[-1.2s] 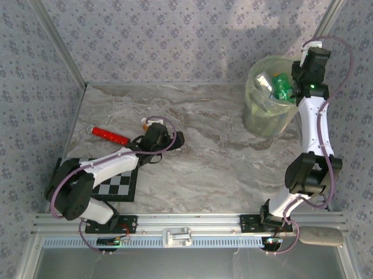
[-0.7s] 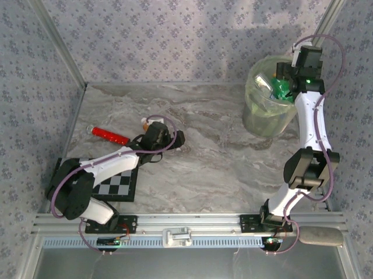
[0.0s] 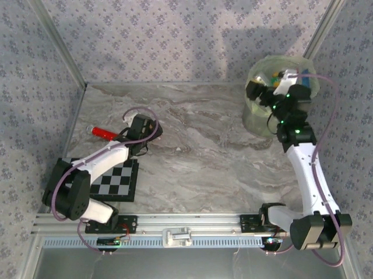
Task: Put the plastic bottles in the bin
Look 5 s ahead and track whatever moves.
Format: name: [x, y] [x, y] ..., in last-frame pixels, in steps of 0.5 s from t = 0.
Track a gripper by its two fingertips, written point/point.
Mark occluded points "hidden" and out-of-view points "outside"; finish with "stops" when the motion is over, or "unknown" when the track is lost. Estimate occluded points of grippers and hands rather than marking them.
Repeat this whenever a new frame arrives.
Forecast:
amber drink bottle with red label and white cap: [152, 129] [152, 129] hidden hidden hidden [183, 121] [188, 123] [192, 118] [221, 98] [259, 73] [271, 65]
robot's left gripper: [138, 137]/[156, 127] [145, 136]/[161, 126] [149, 139]/[162, 132] [151, 138]/[160, 133] [160, 131]/[170, 128] [179, 129]/[188, 131] [183, 131]/[193, 134] [179, 129]/[193, 134] [159, 127]/[179, 128] [139, 143]/[157, 134] [139, 142]/[156, 133]
robot's right gripper: [252, 81]/[274, 84] [222, 109]/[240, 111] [217, 113]/[236, 114] [216, 115]/[235, 116] [209, 115]/[226, 115] [189, 117]/[201, 115] [182, 121]/[190, 121] [181, 119]/[187, 120] [217, 90]/[227, 89] [261, 65]/[275, 66] [270, 56]/[282, 59]

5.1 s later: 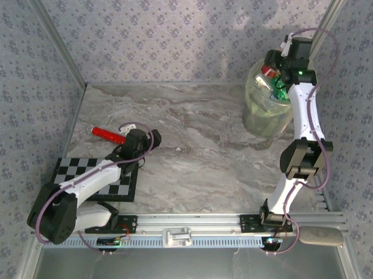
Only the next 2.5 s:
robot's left gripper: [138, 142]/[155, 134] [137, 143]/[154, 134] [129, 143]/[147, 133] [105, 135]/[125, 126] [103, 132]/[124, 127] [104, 131]/[125, 130]
robot's right gripper: [271, 56]/[283, 59] [277, 55]/[295, 66] [275, 66]/[296, 75] [239, 108]/[261, 108] [240, 130]/[261, 129] [250, 132]/[270, 133]

